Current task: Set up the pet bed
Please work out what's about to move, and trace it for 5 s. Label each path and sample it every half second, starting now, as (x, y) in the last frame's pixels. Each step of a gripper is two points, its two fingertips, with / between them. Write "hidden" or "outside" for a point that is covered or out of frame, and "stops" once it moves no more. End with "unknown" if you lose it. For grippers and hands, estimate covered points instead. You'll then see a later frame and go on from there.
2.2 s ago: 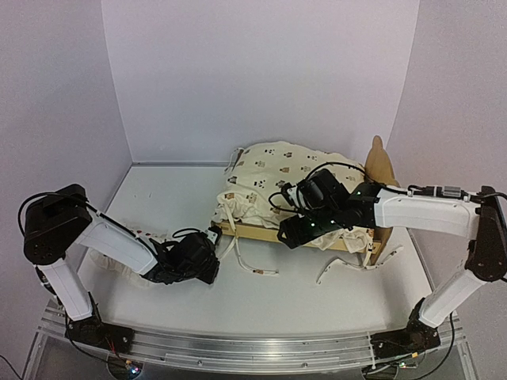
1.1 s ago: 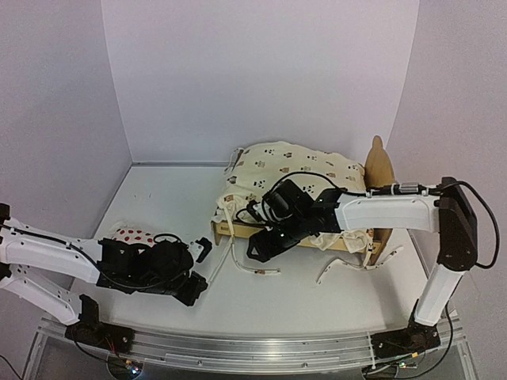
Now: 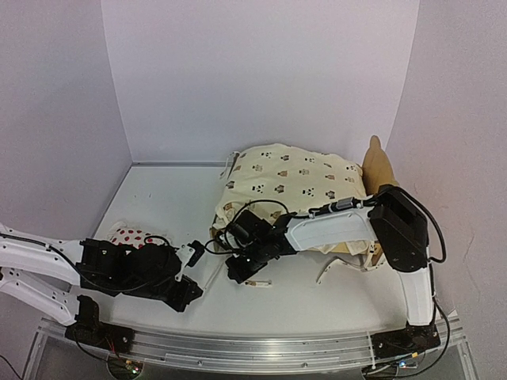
robot's left gripper: (200, 294)/(200, 294) (191, 275)/(191, 275) (197, 282)/(198, 282) (216, 292)/(216, 292) (233, 300)/(235, 302) (223, 288)/(239, 298) (206, 293)/(222, 302) (214, 297)/(219, 299) (213, 297)/(214, 297) (212, 297)/(213, 297) (216, 276)/(216, 276)
robot's right gripper: (231, 276)/(231, 276) (226, 252)/(226, 252) (237, 272)/(237, 272) (234, 276)/(237, 276) (252, 270)/(258, 268) (247, 257)/(256, 253) (242, 256)/(252, 251) (241, 256)/(252, 250) (231, 248)/(243, 242) (233, 248)/(237, 247) (239, 249)/(239, 249)

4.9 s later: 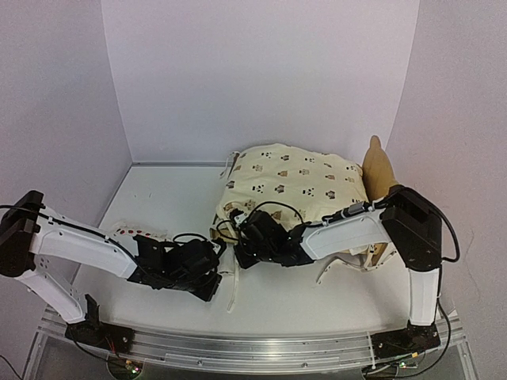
robot's left gripper: (214, 283)/(215, 283) (227, 263)/(227, 263) (230, 250)/(230, 250) (234, 246)/(235, 246) (234, 246)/(234, 247) (232, 245)/(233, 245) (233, 244)/(233, 244) stops
robot's right gripper: (239, 249)/(239, 249) (242, 246)/(242, 246) (238, 259)/(244, 256) (260, 243)/(265, 240) (252, 249)/(255, 247) (243, 250)/(248, 246) (239, 257)/(243, 254) (235, 258)/(238, 256) (251, 239)/(253, 238) (240, 243)/(243, 241) (235, 246)/(242, 242)

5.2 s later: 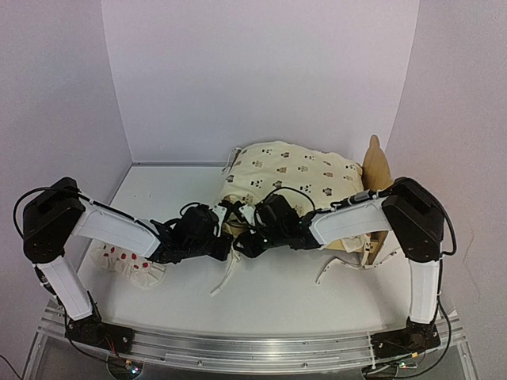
robot's left gripper: (232, 241)/(232, 241) (232, 240)/(232, 241) (228, 242)/(235, 244) (216, 259)/(235, 268) (223, 276)/(236, 284) (230, 280)/(230, 280) (207, 280)/(208, 280) (195, 257)/(195, 257) (185, 244)/(185, 244) (185, 246)/(185, 246) (166, 248)/(181, 248)
robot's right gripper: (234, 246)/(241, 242) (236, 243)/(240, 241) (238, 239)/(238, 239) (242, 240)/(242, 240) (247, 238)/(247, 238) (248, 238)/(248, 238) (253, 231)/(253, 231) (259, 190)/(259, 190) (300, 201)/(300, 201) (307, 214)/(307, 214) (272, 246)/(292, 234)

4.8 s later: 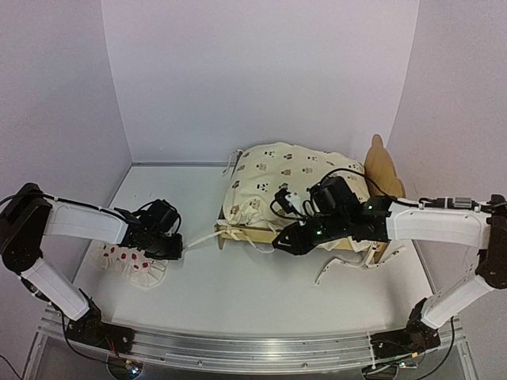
wooden pet bed frame: (311, 206) (311, 206) (311, 206) (307, 206) (298, 207) (270, 208) (267, 209) stops
cream paw-print cushion with ties: (299, 193) (299, 193) (299, 193) (295, 193) (287, 194) (259, 196) (256, 197) stops
robot's left gripper: (172, 252)/(179, 251) (182, 224)/(208, 226) (202, 220)/(225, 225) (204, 220)/(225, 225) (194, 232)/(212, 238) (170, 243)/(191, 248) (159, 220)/(187, 224) (215, 184)/(238, 191) (309, 208)/(324, 221) (320, 214)/(330, 226) (323, 220)/(323, 220)
robot's right gripper: (274, 243)/(281, 240) (319, 178)/(352, 169) (389, 173)/(417, 175) (390, 190)/(392, 190) (378, 190)/(380, 190) (349, 184)/(352, 183) (336, 195)/(356, 194) (362, 201)/(383, 201) (361, 231)/(380, 232) (362, 241)/(381, 242) (354, 246)/(371, 247)

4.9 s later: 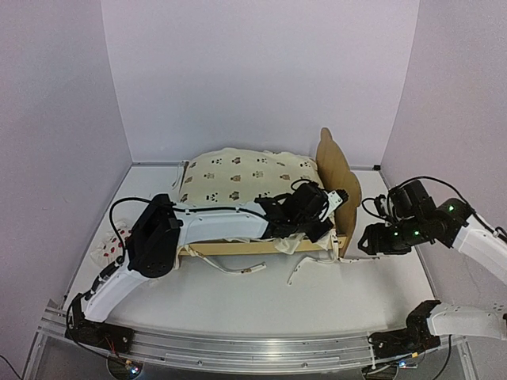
cream paw-print cushion with ties: (256, 197) (254, 195) (252, 194) (251, 192) stops
robot's left gripper: (324, 220)/(324, 221) (323, 198)/(324, 198) (317, 178)/(318, 179) (311, 168)/(311, 168) (309, 168)/(310, 169) (308, 166)/(308, 166) (304, 163)/(304, 163) (302, 164)/(303, 164) (302, 163)/(303, 163) (300, 165)/(301, 165) (302, 168)/(303, 168)
robot's right gripper: (359, 246)/(378, 246) (338, 244)/(350, 245) (330, 236)/(340, 236) (323, 232)/(333, 231) (314, 231)/(321, 231) (305, 227)/(310, 226) (311, 233)/(312, 232) (323, 225)/(323, 225) (299, 234)/(299, 234) (294, 239)/(302, 240) (325, 237)/(337, 234)

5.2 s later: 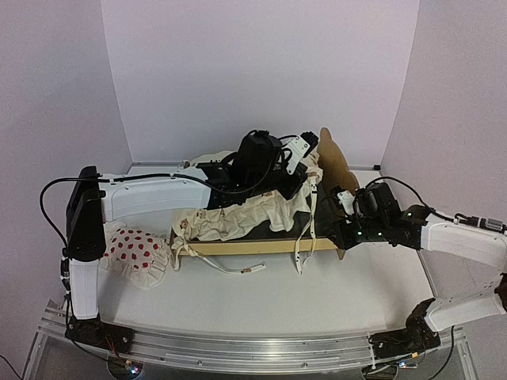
robot's left gripper: (303, 169)/(304, 169) (302, 165)/(302, 165) (300, 164)/(300, 165) (299, 164)/(300, 164) (299, 163)/(299, 164) (298, 163)/(298, 163) (298, 163)/(299, 163) (297, 160)/(298, 160) (297, 159)/(297, 160) (298, 160)/(298, 160) (299, 168)/(299, 168)
robot's right gripper: (326, 234)/(335, 230) (310, 227)/(317, 222) (297, 233)/(303, 227) (290, 239)/(295, 232) (283, 233)/(289, 227) (284, 230)/(287, 224) (283, 221)/(285, 217) (287, 228)/(288, 223) (290, 228)/(289, 222) (289, 223)/(289, 223) (292, 211)/(292, 211)

